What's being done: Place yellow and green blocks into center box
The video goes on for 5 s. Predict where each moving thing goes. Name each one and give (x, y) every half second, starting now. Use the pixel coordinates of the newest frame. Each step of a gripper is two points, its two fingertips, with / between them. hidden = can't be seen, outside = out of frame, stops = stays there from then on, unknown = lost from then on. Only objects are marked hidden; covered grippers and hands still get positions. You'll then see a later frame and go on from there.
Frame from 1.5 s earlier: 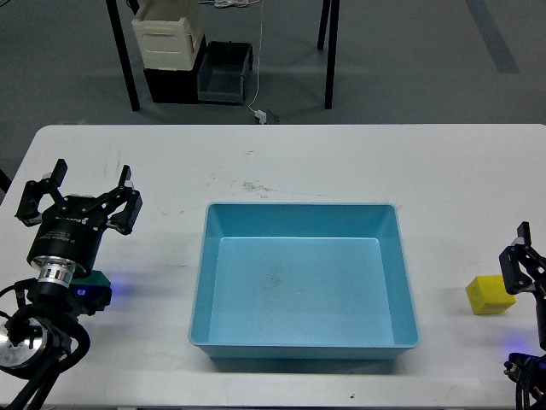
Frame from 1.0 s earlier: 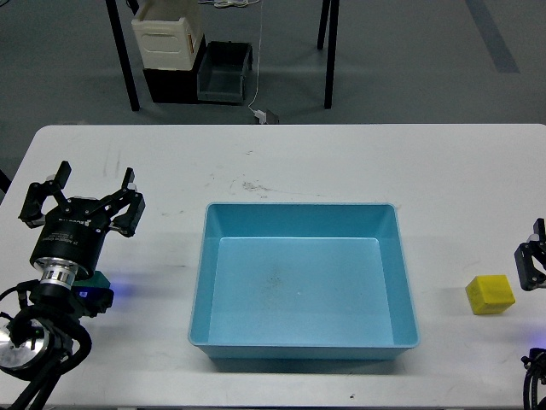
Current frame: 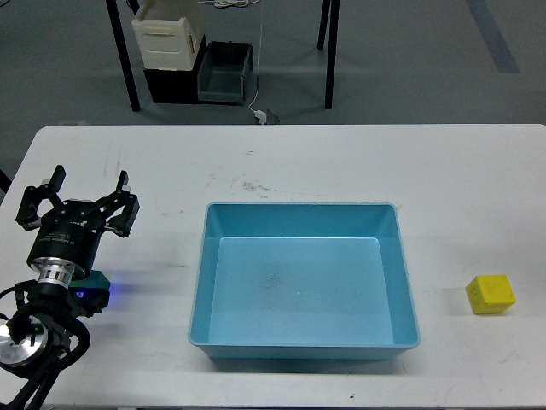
yellow block: (491, 295) (491, 295) (491, 295) (491, 296) (493, 299) (488, 309) (483, 317) (478, 324) stops
left gripper: (60, 167)/(124, 172) (60, 170)/(124, 175) (61, 173)/(124, 178) (61, 176)/(124, 180) (61, 177)/(124, 181) stops
right gripper: outside outside (520, 292)/(544, 241) (505, 295)/(528, 249) (480, 296)/(498, 255) (472, 304)/(489, 261) (467, 317)/(482, 272) (463, 331)/(477, 282) (472, 333)/(488, 285) (472, 339)/(488, 293) (471, 345)/(488, 300)

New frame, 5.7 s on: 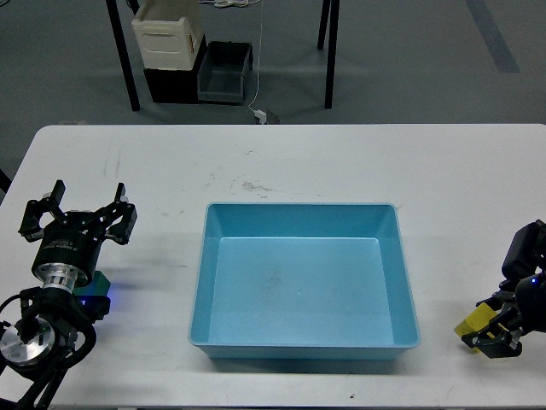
yellow block: (478, 327) (461, 253) (436, 151) (349, 198) (328, 268) (328, 283) stops
left gripper: (60, 181)/(121, 184) (58, 180)/(119, 183) (55, 179)/(117, 181) (40, 168)/(103, 169) (16, 155)/(79, 158) (0, 118)/(39, 121) (0, 69)/(5, 75) (18, 79)/(36, 92) (62, 183)/(94, 210) (63, 251)/(91, 292) (64, 274)/(90, 313)
right gripper: (462, 339)/(477, 305) (442, 263)/(459, 230) (414, 161)/(434, 128) (331, 213)/(341, 177) (313, 277)/(320, 239) (289, 234)/(306, 200) (276, 133)/(302, 115) (414, 53)/(416, 65) outside outside outside

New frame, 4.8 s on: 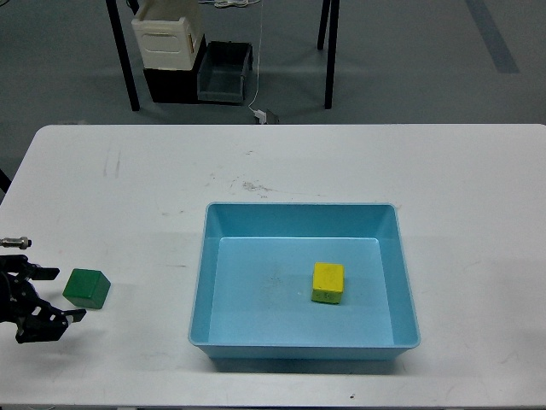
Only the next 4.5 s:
green block: (87, 289) (88, 288) (93, 288) (90, 259) (70, 176) (136, 184) (219, 240) (254, 274) stops
left gripper: (58, 273)/(85, 313) (69, 274)/(95, 312) (87, 271)/(110, 305) (91, 238)/(112, 263) (65, 154)/(88, 175) (134, 162)/(152, 188) (228, 220)/(235, 252) (259, 246)/(264, 285) (265, 215)/(282, 256) (233, 47)/(247, 103)

